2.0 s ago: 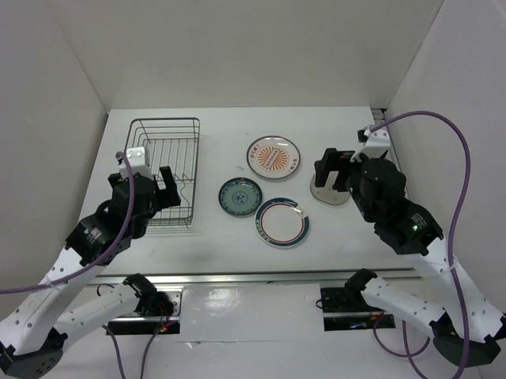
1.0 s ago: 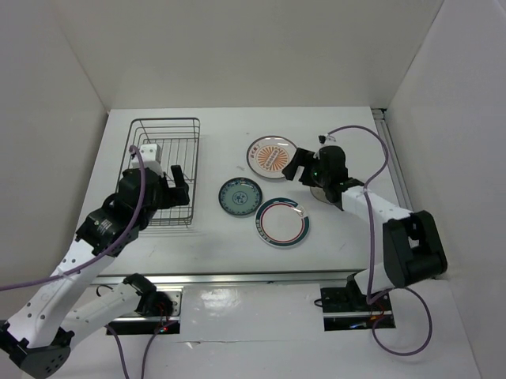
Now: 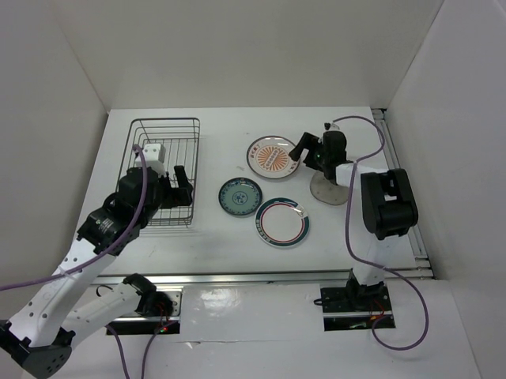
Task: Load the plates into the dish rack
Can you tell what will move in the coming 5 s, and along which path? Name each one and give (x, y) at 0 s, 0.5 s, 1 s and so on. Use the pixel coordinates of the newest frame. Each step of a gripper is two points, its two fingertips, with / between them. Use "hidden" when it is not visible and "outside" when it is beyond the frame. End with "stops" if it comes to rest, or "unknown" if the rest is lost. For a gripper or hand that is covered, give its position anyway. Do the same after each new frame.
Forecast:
orange sunburst plate: (274, 157) (274, 157) (274, 157) (276, 155) (278, 138) (266, 140) (253, 141) (228, 142) (144, 144) hidden (138, 178)
robot's left gripper: (161, 186)/(191, 185) (162, 186)/(192, 186) (163, 186)/(193, 186) (168, 187)/(198, 188) (194, 147)/(223, 148) (211, 146)/(232, 142) (224, 143)/(233, 141) (210, 139)/(211, 139) (116, 128)/(118, 128) (103, 155)/(105, 155) (120, 176)/(122, 176)
robot's right gripper: (290, 154)/(309, 161) (287, 152)/(303, 158) (290, 154)/(298, 158) (299, 157)/(299, 158) (300, 137)/(300, 137) (284, 127)/(284, 127) (275, 131)/(275, 131) (269, 133)/(276, 135) (268, 146)/(276, 150) (258, 152)/(266, 155) (259, 153)/(266, 155)

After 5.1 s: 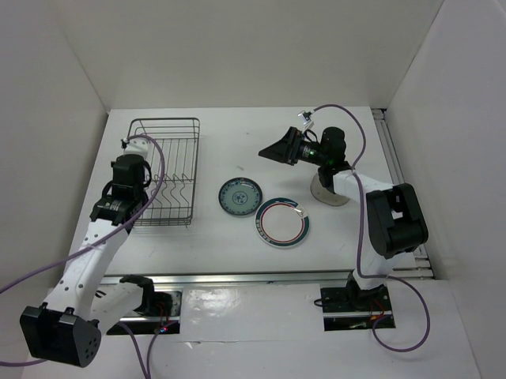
robot's left gripper: (120, 177)/(122, 177) (125, 176)/(127, 176) (125, 178)/(133, 178) (116, 166)/(147, 159) (171, 163)/(197, 169) (192, 174)/(212, 185) (188, 173)/(209, 184) stops
robot's right gripper: (259, 153)/(266, 155) (259, 153)/(266, 155) (258, 156)/(267, 158) (253, 159)/(270, 159) (269, 181)/(291, 180) (289, 208)/(311, 213) (293, 225)/(313, 232) (295, 227)/(313, 234) (299, 227)/(311, 233) (301, 226)/(309, 231) (304, 228)/(307, 230)

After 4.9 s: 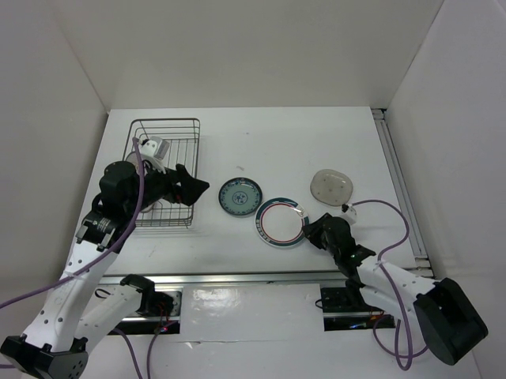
white plate with green and red rim: (282, 222) (282, 221) (291, 219) (285, 212) (263, 212) (246, 214) (232, 205) (218, 193) (168, 167) (148, 167) hidden
robot's left gripper: (186, 175)/(208, 183) (187, 175)/(209, 184) (191, 176)/(212, 185) (197, 179)/(217, 186) (205, 183)/(223, 189) (206, 185)/(224, 190) (217, 190)/(218, 190) (200, 182)/(200, 182) (146, 157)/(147, 157) (125, 155)/(126, 155) (132, 161)/(132, 161)
robot's right gripper: (304, 227)/(308, 230) (304, 228)/(305, 229) (314, 227)/(314, 228) (309, 218)/(310, 219) (289, 211)/(289, 211) (271, 208)/(272, 208) (261, 199)/(261, 199) (250, 198)/(263, 194) (253, 203)/(269, 199) (254, 210)/(271, 204) (255, 211)/(271, 204)

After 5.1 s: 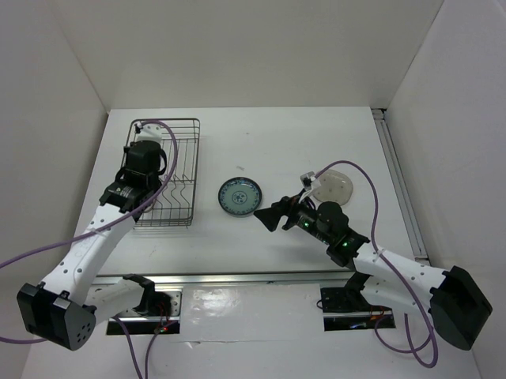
small blue patterned plate: (240, 197) (240, 197) (240, 197) (240, 197) (240, 197) (238, 195) (233, 196) (235, 191) (238, 178) (229, 178) (195, 166)
robot's left gripper: (132, 162)/(133, 162) (134, 163)/(135, 163) (137, 166)/(138, 166) (133, 169)/(159, 174) (154, 154)/(184, 155) (173, 157)/(199, 161) (174, 158)/(200, 163) (187, 164)/(211, 169) (198, 168)/(220, 173) (219, 173)/(219, 173) (161, 158)/(161, 158)
robot's right gripper: (255, 211)/(271, 204) (256, 213)/(272, 205) (256, 214)/(273, 207) (259, 211)/(278, 205) (259, 219)/(279, 220) (245, 201)/(261, 205) (253, 200)/(254, 200) (259, 189)/(259, 189) (262, 181)/(262, 181) (256, 184)/(260, 185) (248, 185)/(264, 190)

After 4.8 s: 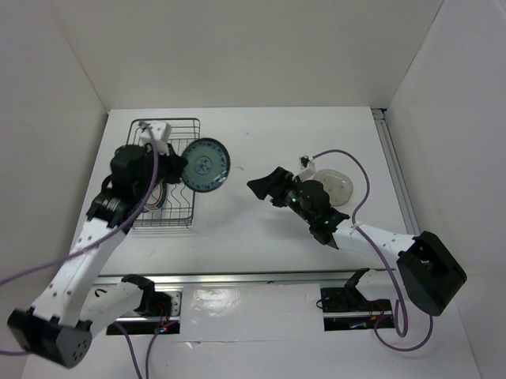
small blue patterned plate: (205, 165) (180, 168) (160, 171) (164, 175) (169, 181) (172, 186) stops
translucent grey glass plate: (331, 187) (331, 187) (331, 187) (331, 187) (331, 187) (331, 187) (331, 187) (331, 187) (326, 181) (307, 177) (262, 178)
robot's left gripper: (187, 160)/(187, 160) (150, 164)/(150, 164) (144, 167)/(144, 167) (146, 170)/(146, 170) (155, 173)/(158, 174) (147, 169)/(174, 171) (149, 154)/(180, 158) (164, 158)/(192, 165) (164, 158)/(193, 165) (178, 160)/(203, 169) (203, 170)/(223, 177)
robot's right gripper: (249, 182)/(265, 188) (247, 189)/(265, 193) (256, 191)/(273, 195) (259, 193)/(276, 198) (262, 195)/(278, 200) (278, 188)/(297, 197) (320, 199)/(334, 219) (329, 194)/(336, 214) (328, 199)/(328, 201) (324, 201)/(324, 201) (277, 185)/(277, 185)

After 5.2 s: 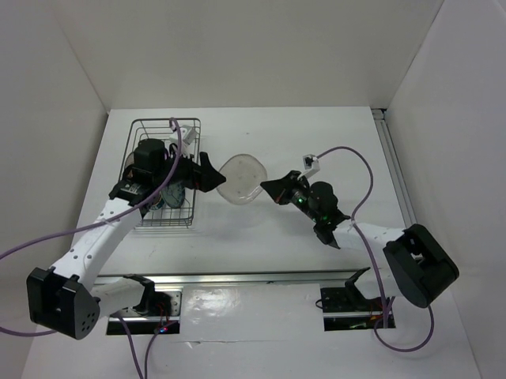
translucent grey glass plate: (242, 179) (216, 174) (183, 155) (166, 156) (166, 158) (170, 161) (175, 167) (178, 174) (181, 181) (182, 184) (183, 186)
robot's left gripper: (206, 171)/(225, 178) (213, 174)/(213, 174) (162, 152)/(162, 152) (143, 152)/(143, 152) (152, 158)/(152, 158) (150, 157)/(150, 157) (154, 158)/(154, 158) (155, 164)/(155, 164) (161, 168)/(161, 168) (150, 164)/(179, 170) (131, 158)/(164, 158)
robot's right gripper: (263, 182)/(263, 182) (247, 185)/(254, 184) (244, 188)/(258, 185) (245, 194)/(260, 191) (262, 194)/(276, 194) (264, 195)/(277, 195) (265, 194)/(278, 194) (267, 195)/(279, 195) (268, 194)/(280, 195) (268, 195)/(280, 195) (249, 168)/(275, 163)

